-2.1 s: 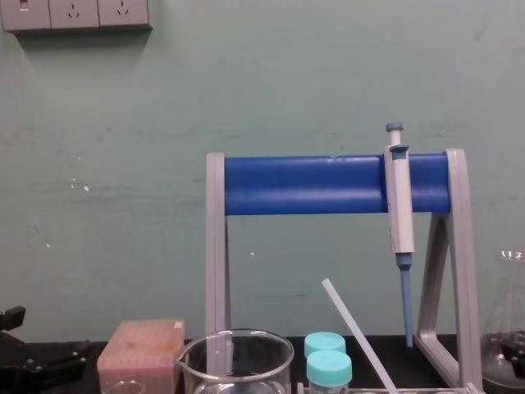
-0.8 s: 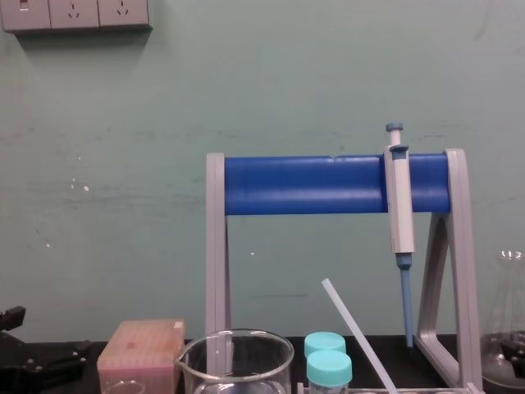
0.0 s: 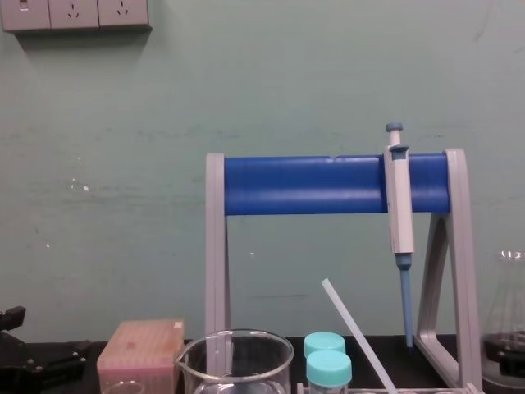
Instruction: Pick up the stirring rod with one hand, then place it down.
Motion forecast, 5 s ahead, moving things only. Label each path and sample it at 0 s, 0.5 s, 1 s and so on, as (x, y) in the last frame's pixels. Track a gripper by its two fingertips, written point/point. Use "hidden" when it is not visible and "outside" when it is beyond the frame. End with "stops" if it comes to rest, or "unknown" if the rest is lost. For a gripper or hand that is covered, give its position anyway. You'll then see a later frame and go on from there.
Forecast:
white stirring rod: (393, 392) (393, 392) (393, 392) (393, 392) (393, 392) (393, 392) (393, 392) (392, 385) (391, 373) (404, 313) (431, 190)
right gripper: (502, 364)/(486, 348) (425, 344)/(441, 319) (354, 326)/(396, 295) (308, 312)/(354, 286) (301, 320)/(346, 295) (299, 322)/(343, 297) (305, 317)/(337, 299) (316, 304)/(334, 294) (326, 286)/(335, 282) (361, 213)/(367, 210) (402, 93)/(409, 90)

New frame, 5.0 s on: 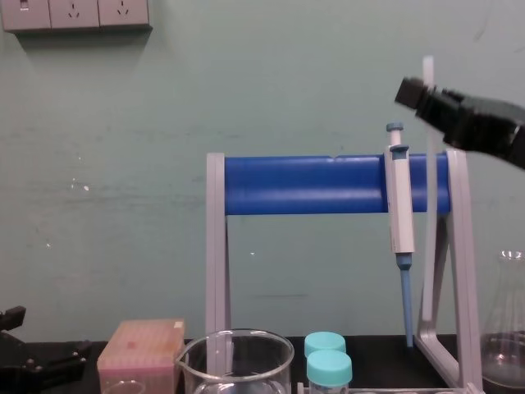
white stirring rod: (431, 190) (439, 172) (438, 177) (434, 180) (432, 182) (431, 187) (430, 214) (422, 264) (409, 321) (403, 368) (409, 382)
right gripper: (402, 93)/(409, 90) (409, 72)/(416, 70) (407, 77)/(414, 75) (402, 81)/(409, 78) (400, 83)/(407, 80) (398, 87)/(405, 85) (395, 113)/(401, 110) (387, 163)/(394, 160) (370, 221)/(377, 218) (355, 271)/(362, 268) (354, 287)/(360, 284)

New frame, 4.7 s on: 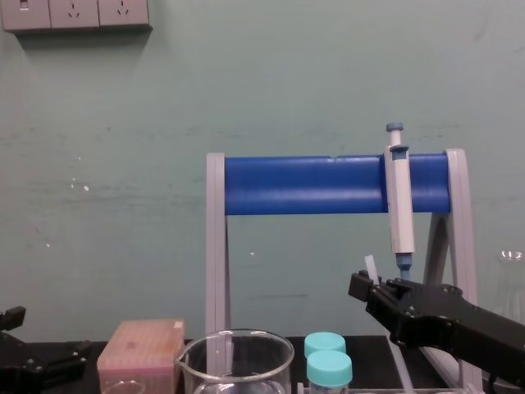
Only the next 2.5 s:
white stirring rod: (406, 382) (411, 382) (396, 391) stops
right gripper: (354, 286)/(360, 282) (354, 288)/(360, 285) (338, 290)/(367, 278) (342, 298)/(390, 279) (483, 321)/(521, 310) outside

